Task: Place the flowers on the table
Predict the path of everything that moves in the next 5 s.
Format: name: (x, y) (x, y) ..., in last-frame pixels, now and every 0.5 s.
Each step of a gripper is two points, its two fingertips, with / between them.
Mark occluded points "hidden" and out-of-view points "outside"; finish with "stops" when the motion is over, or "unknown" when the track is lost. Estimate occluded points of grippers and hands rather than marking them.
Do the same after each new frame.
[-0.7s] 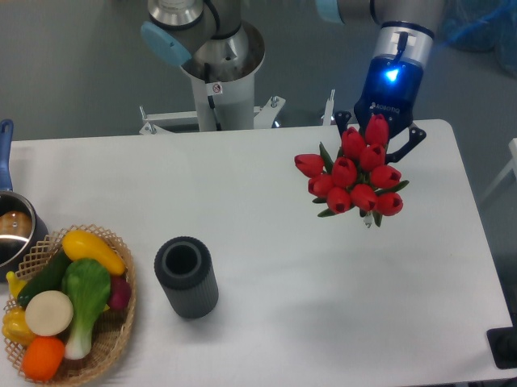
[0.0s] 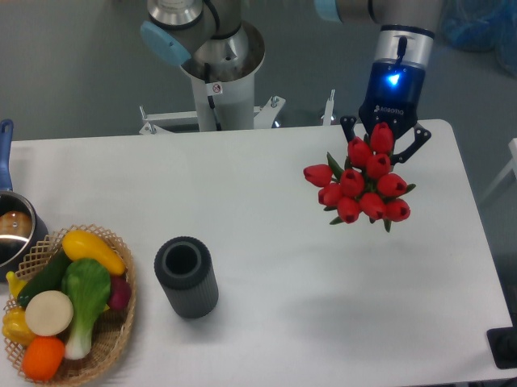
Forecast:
red tulip bouquet: (364, 179) (352, 202) (340, 225) (327, 250) (316, 268) (315, 273) (317, 277) stops
gripper: (380, 186)/(364, 182) (384, 183)/(369, 181) (361, 212)/(348, 209) (344, 245)/(332, 240) (332, 257)/(321, 251) (327, 261)/(315, 255) (354, 271)/(314, 251) (379, 255)/(329, 242) (400, 222)/(345, 213) (413, 205)/(357, 198) (417, 203)/(360, 197)

